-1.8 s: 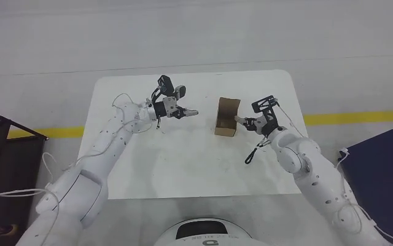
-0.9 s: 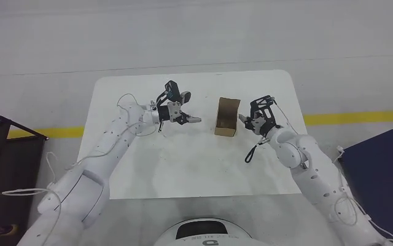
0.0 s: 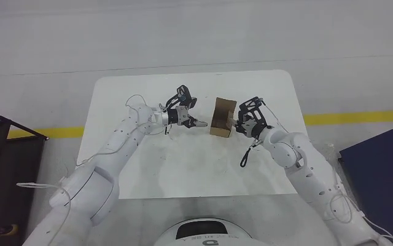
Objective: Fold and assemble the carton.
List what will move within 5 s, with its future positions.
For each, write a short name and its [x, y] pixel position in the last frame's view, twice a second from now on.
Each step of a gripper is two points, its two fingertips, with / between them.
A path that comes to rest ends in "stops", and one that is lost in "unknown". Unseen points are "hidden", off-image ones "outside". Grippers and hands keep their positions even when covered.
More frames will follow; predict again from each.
left gripper: [207, 125]/[196, 100] [211, 127]/[200, 103] [209, 123]/[197, 100] [207, 120]/[196, 99] [209, 121]/[203, 108] [212, 122]/[209, 117] [213, 120]/[213, 119] [215, 117]/[214, 116] [216, 114]/[215, 113] [207, 110]/[206, 108] [209, 113]/[209, 111]
right gripper: [228, 121]/[230, 119] [226, 124]/[228, 121] [227, 123]/[229, 120] [228, 123]/[230, 119] [228, 125]/[229, 122] [227, 127]/[229, 124] [227, 129]/[231, 124] [226, 131]/[234, 124] [225, 132]/[238, 123] [220, 129]/[221, 127] [219, 132]/[220, 129]

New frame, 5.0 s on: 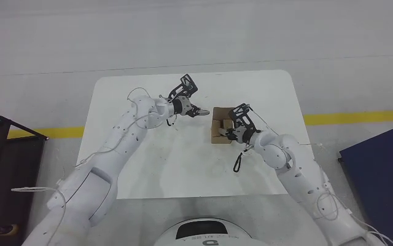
brown cardboard carton: [222, 125] [223, 128] [223, 129] [223, 129] [222, 125] [221, 121] [220, 119] [219, 119] [217, 118] stops
left gripper: [209, 113]/[209, 111] [212, 117]/[212, 115] [212, 108]/[212, 106] [220, 116]/[219, 114] [218, 117]/[218, 115] [216, 117]/[217, 115] [215, 117]/[216, 115] [215, 117]/[216, 115] [214, 117]/[216, 115] [214, 117]/[216, 115] [216, 111]/[216, 109]
right gripper: [219, 132]/[220, 129] [221, 140]/[222, 137] [221, 146]/[222, 143] [224, 143]/[225, 141] [230, 135]/[231, 132] [236, 126]/[237, 124] [234, 122]/[236, 120] [229, 121]/[231, 118] [227, 120]/[228, 118] [224, 122]/[225, 119] [228, 117]/[229, 115]

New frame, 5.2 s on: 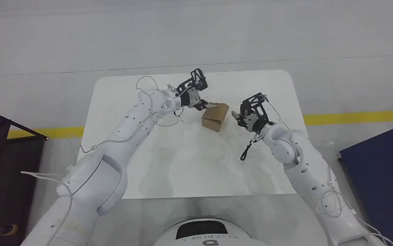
left gripper: [217, 106]/[217, 105] [201, 106]/[201, 104] [201, 113]/[201, 111] [204, 116]/[203, 114] [205, 115]/[204, 113] [205, 114]/[204, 113] [208, 112]/[208, 110] [213, 114]/[212, 112] stops
right gripper: [232, 114]/[233, 111] [225, 118]/[231, 113] [221, 117]/[228, 109] [218, 117]/[223, 110] [219, 115]/[223, 109] [219, 114]/[222, 109] [229, 111]/[231, 107] [226, 114]/[227, 111] [237, 110]/[238, 107] [230, 112]/[231, 109] [228, 115]/[229, 112]

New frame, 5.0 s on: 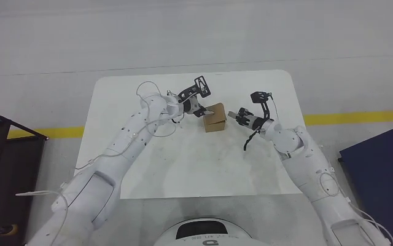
left gripper: [214, 114]/[214, 112] [214, 114]/[214, 112] [214, 114]/[214, 112] [214, 115]/[213, 113] [214, 115]/[213, 114] [214, 115]/[213, 114] [214, 116]/[213, 114] [213, 112]/[212, 110] [212, 108]/[211, 106] [211, 105]/[210, 103] [211, 105]/[210, 103]
right gripper: [228, 115]/[229, 112] [225, 117]/[226, 114] [222, 118]/[223, 116] [220, 120]/[221, 117] [219, 121]/[220, 118] [222, 117]/[223, 114] [219, 121]/[221, 118] [216, 121]/[216, 118] [212, 121]/[212, 116] stops

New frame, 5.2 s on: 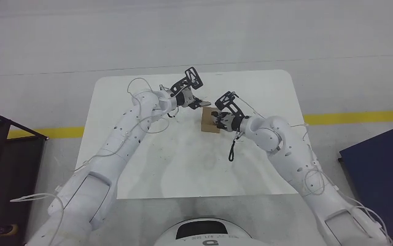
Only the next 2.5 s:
right gripper: [211, 120]/[211, 114] [213, 120]/[214, 114] [223, 120]/[224, 115] [226, 120]/[228, 115] [227, 121]/[237, 112] [227, 123]/[249, 108]

